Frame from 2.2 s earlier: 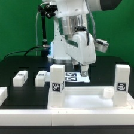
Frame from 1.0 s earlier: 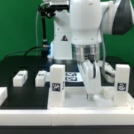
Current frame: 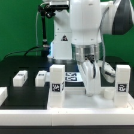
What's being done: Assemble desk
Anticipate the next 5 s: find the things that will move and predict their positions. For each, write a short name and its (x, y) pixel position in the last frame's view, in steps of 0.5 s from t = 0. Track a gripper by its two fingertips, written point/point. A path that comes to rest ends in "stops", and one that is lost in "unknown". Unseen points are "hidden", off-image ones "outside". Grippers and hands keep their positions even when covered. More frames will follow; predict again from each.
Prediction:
white desk top with attached legs: (90, 99) (90, 99) (88, 97) (80, 93) (79, 93) (86, 94) (89, 93) (87, 92) (81, 91) (79, 91) (77, 91)
gripper: (88, 93)/(89, 94) (88, 93)/(89, 94) (84, 91)/(85, 92) (70, 89)/(71, 89) (64, 89)/(65, 89) (63, 91)/(65, 91) (61, 91)/(63, 91) (60, 95)/(62, 94) (57, 94)/(59, 94) (61, 97)/(62, 96) (67, 97)/(67, 96)

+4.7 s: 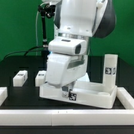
white desk top with attached legs: (79, 91) (75, 91) (79, 94) (83, 96) (87, 98) (88, 98) stops
gripper: (67, 97)/(68, 96) (66, 97)/(67, 96) (68, 102)/(68, 101) (73, 105)/(73, 104) (82, 106)/(82, 105) (82, 106)/(82, 105) (81, 109)/(80, 102) (80, 110)/(80, 102) (76, 100)/(76, 93) (56, 74)/(64, 71) (48, 81)/(64, 79)

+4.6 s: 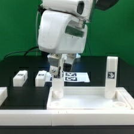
gripper: (56, 74)/(66, 71) (39, 78)/(57, 76) (9, 65)/(33, 66) (9, 65)/(35, 67) (6, 71)/(28, 71) (9, 70)/(27, 72) (3, 68)/(21, 67) (11, 68)/(28, 68) (18, 69)/(34, 68) (21, 71)/(37, 71) (27, 74)/(42, 74)

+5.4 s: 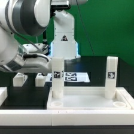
white desk leg: (41, 79) (41, 79) (41, 79) (41, 79) (41, 79) (41, 79) (42, 79) (42, 72) (44, 52) (57, 40) (74, 42)
gripper: (28, 74)/(44, 75) (30, 76)/(46, 76) (31, 79)/(47, 80) (32, 79)/(47, 80) (33, 79)/(48, 80) (35, 79)/(44, 79) (37, 79)/(43, 79) (35, 74)/(42, 75) (33, 51)/(40, 50) (53, 36)/(61, 36) (69, 37)/(78, 37)

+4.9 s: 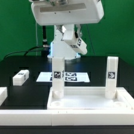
white desk leg: (75, 42) (72, 43) (93, 48) (115, 53) (121, 65) (121, 67) (120, 70) (121, 74) (124, 79) (125, 81) (125, 82)
gripper: (68, 37)/(77, 37) (66, 35)/(76, 34) (87, 36)/(98, 35) (109, 42)/(121, 39) (116, 52)/(128, 51) (116, 55)/(128, 54) (114, 55)/(127, 55) (115, 60)/(127, 60) (119, 66)/(131, 66) (120, 66)/(132, 66) (121, 68)/(133, 68)

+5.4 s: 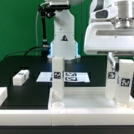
white desk leg: (125, 84) (124, 84) (120, 84) (119, 84) stops
gripper: (120, 70)/(132, 70) (118, 70)/(133, 71) (112, 70)/outside (112, 70)/outside (112, 70)/outside (105, 57)/(133, 57) (97, 49)/(126, 51) (101, 52)/(131, 54) (110, 54)/outside (100, 56)/(129, 54) (96, 64)/(125, 63)

